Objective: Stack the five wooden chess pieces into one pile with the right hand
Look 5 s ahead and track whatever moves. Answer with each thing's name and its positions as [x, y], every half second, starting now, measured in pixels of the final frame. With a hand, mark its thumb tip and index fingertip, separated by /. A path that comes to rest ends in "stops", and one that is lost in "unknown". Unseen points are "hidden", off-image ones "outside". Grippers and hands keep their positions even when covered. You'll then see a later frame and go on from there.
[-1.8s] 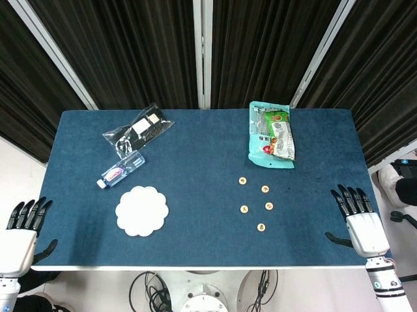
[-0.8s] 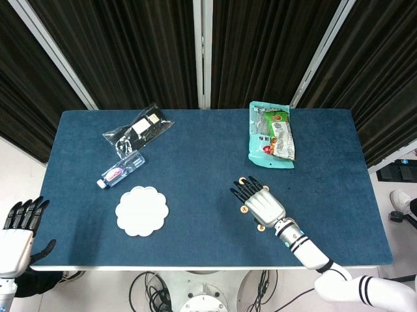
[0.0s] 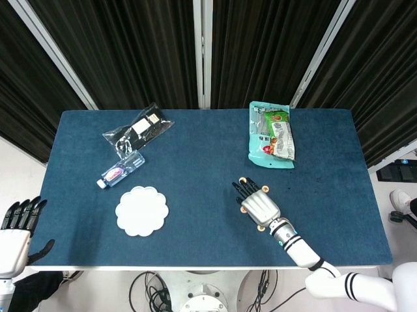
wooden chess piece: [244, 209] [244, 209] [246, 208] [252, 205] [266, 203] [269, 205] [269, 205] hidden [269, 205] stops
right robot hand: [248, 213]/[238, 200] [248, 213]/[239, 203] [249, 211]/[241, 203] [255, 209]/[247, 200] [269, 208]/[262, 199] [272, 209]/[265, 200] [272, 210]/[264, 200] [270, 216]/[259, 203] [268, 230]/[259, 220] stops

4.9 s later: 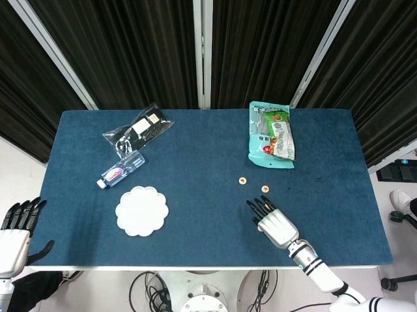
wooden chess piece: [261, 228] [263, 221] [269, 207] [269, 206] [269, 206] [269, 205] [269, 205] [269, 205] [269, 205] hidden hidden
right robot hand: [265, 231]/[257, 223] [267, 225]/[259, 216] [272, 211]/[265, 201] [272, 210]/[265, 201] [272, 210]/[265, 201] [272, 210]/[264, 198] [271, 206]/[262, 190] [264, 195]/[254, 177] [252, 186]/[242, 168] [246, 184]/[238, 171] [246, 184]/[239, 173]

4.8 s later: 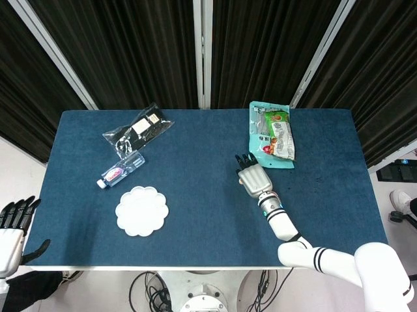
wooden chess piece: [242, 181] [244, 180] [266, 187] [274, 198] [271, 203] stops
right robot hand: [246, 184]/[238, 174] [247, 184]/[240, 172] [269, 192]/[263, 181] [277, 203]/[270, 193] [274, 207]/[267, 197] [272, 207]/[265, 198] [272, 207]/[265, 198] [275, 205]/[266, 191] [283, 195]/[271, 175] [276, 194]/[265, 175] [269, 194]/[260, 181]

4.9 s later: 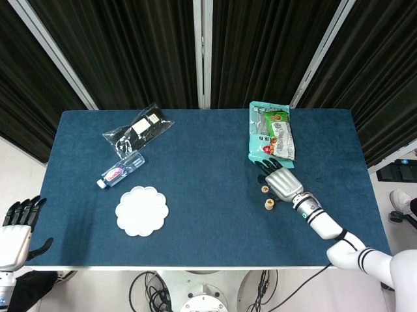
wooden chess piece: [265, 189] [265, 189] [267, 187] [271, 189] [272, 196] [271, 203] stops
right robot hand: [269, 194]/[260, 181] [269, 193]/[262, 183] [270, 191]/[264, 182] [274, 194]/[267, 184] [275, 200]/[268, 191] [274, 206]/[267, 197] [274, 206]/[267, 196] [274, 206]/[266, 196] [273, 206]/[262, 191] [270, 203]/[261, 191] [272, 200]/[264, 195]

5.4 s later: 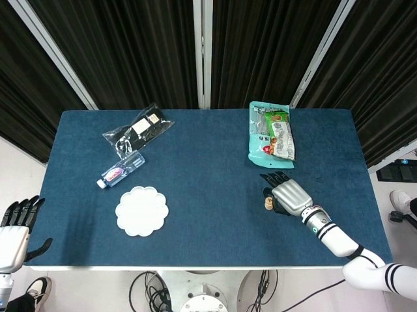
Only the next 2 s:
right robot hand: [274, 200]/[265, 196] [274, 201]/[266, 198] [276, 201]/[268, 196] [278, 201]/[268, 192] [293, 200]/[292, 162]

